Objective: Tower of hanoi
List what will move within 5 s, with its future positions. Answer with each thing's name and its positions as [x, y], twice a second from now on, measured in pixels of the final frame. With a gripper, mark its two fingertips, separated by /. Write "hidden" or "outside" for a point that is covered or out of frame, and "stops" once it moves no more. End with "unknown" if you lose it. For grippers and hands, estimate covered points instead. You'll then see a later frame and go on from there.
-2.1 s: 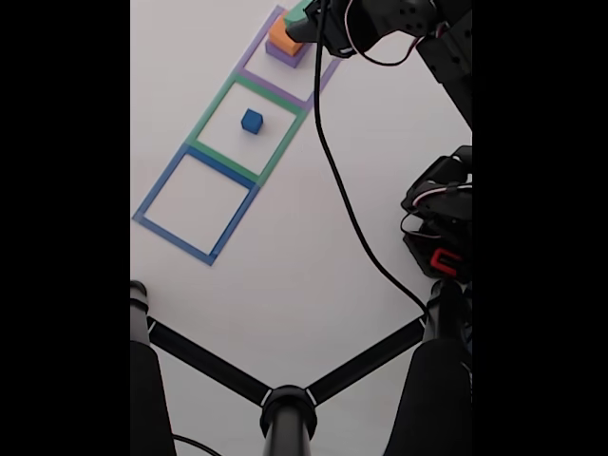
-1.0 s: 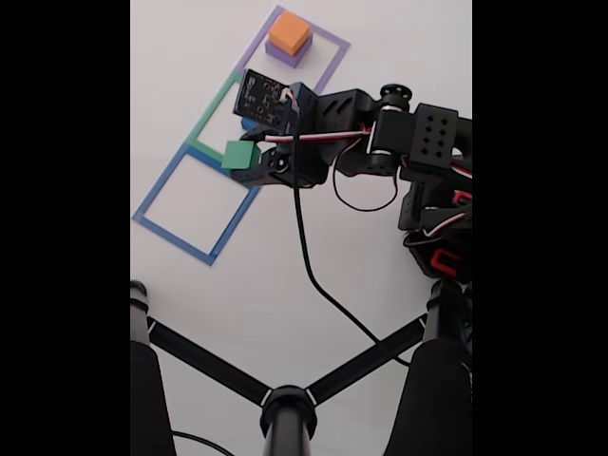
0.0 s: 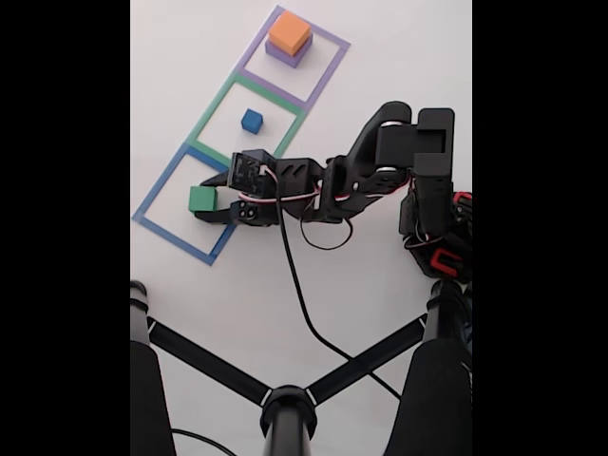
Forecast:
black robot gripper: [195, 214]/[200, 184] [191, 219]/[198, 183] [189, 208]/[197, 158] [235, 127]/[250, 94] [296, 63]/[317, 33] [274, 97]/[300, 62] [244, 131]/[275, 85] [236, 138]/[265, 92] [227, 144]/[255, 99] [230, 142]/[253, 108] [238, 127]/[252, 108]

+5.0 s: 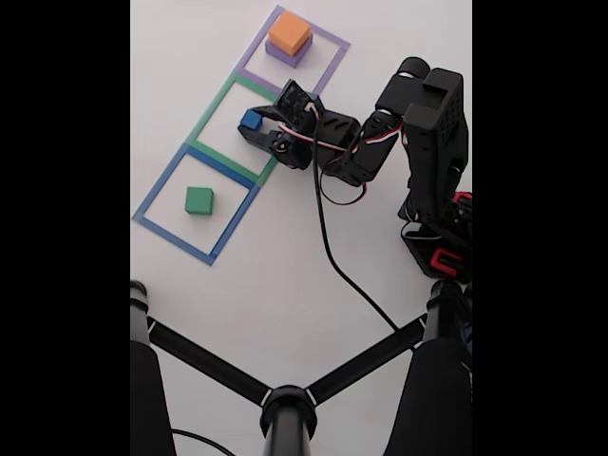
small blue cube: [251, 120] [246, 98] [245, 61] [288, 79] [260, 126] [233, 169] [216, 188] [206, 193] [196, 196] [191, 198] [191, 198]
black robot gripper: [238, 127]/[252, 108] [233, 108]/[248, 87] [234, 76]/[252, 50] [274, 98]/[293, 64] [248, 142]/[261, 111] [221, 181]/[229, 155] [204, 200]/[209, 176] [193, 210]/[198, 180] [184, 219]/[188, 182] [177, 218]/[183, 176] [198, 164]/[206, 138]

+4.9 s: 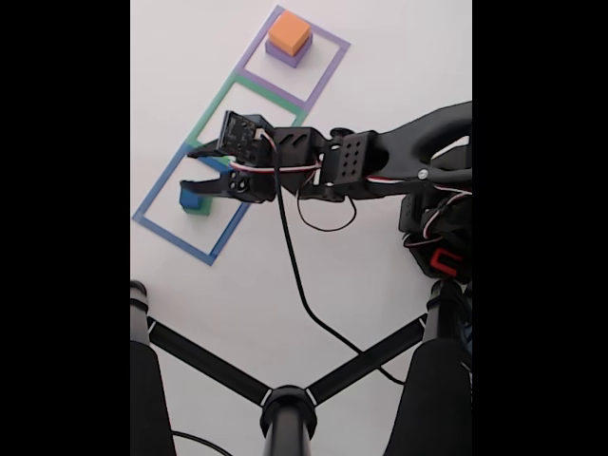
black robot gripper: [180, 183]/[187, 155] [274, 86]/[282, 68] [308, 34]/[321, 20] [305, 28]/[334, 6] [289, 50]/[340, 14] [285, 57]/[344, 17] [275, 57]/[332, 15] [259, 58]/[313, 13] [256, 56]/[305, 15] [260, 52]/[304, 19] [264, 44]/[304, 16]

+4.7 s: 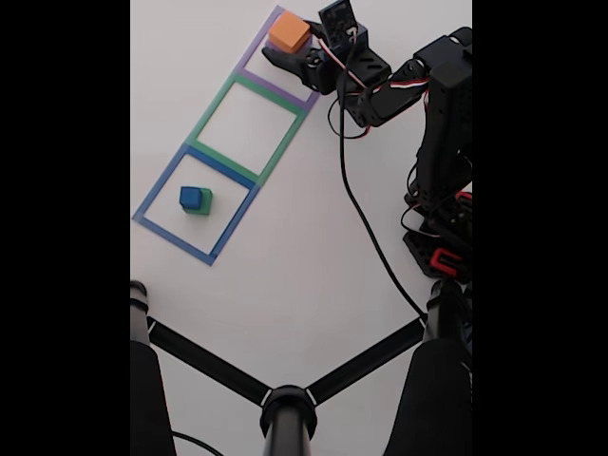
orange cube: [290, 32] [288, 22] [286, 13] [299, 11] [309, 37] [282, 77] [258, 105] [253, 114] [254, 117] stops
black robot gripper: [262, 50]/[304, 21] [264, 40]/[304, 13] [267, 29]/[305, 5] [284, 29]/[318, 2] [297, 58]/[327, 23] [270, 98]/[299, 62] [245, 123]/[271, 90] [239, 131]/[264, 97] [237, 135]/[262, 99] [236, 139]/[260, 101] [233, 124]/[258, 88]

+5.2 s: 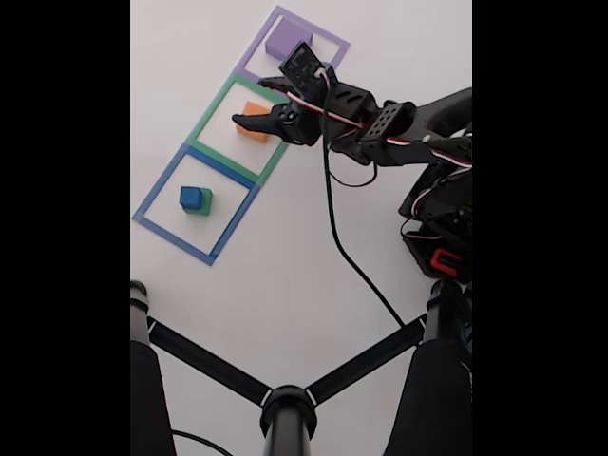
black robot gripper: [232, 118]/[257, 82] [268, 87]/[282, 66] [285, 114]/[294, 91] [292, 150]/[300, 119] [253, 193]/[267, 137] [230, 209]/[241, 149] [210, 222]/[218, 162] [185, 232]/[191, 174] [177, 228]/[182, 177] [180, 214]/[187, 181] [182, 207]/[187, 181]

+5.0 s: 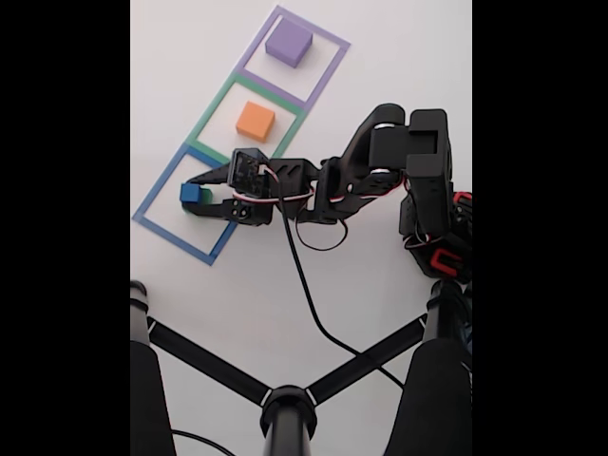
small blue cube: [191, 194] [232, 135] [273, 77] [314, 18] [312, 10] [294, 11] [282, 10] [289, 21] [292, 29] stops
black robot gripper: [182, 206]/[187, 181] [222, 150]/[233, 123] [262, 93]/[279, 65] [301, 37]/[325, 7] [299, 26]/[320, 1] [282, 22]/[302, 3] [270, 16]/[291, 2] [276, 26]/[297, 13] [280, 33]/[300, 21] [273, 40]/[300, 24] [264, 38]/[299, 15]

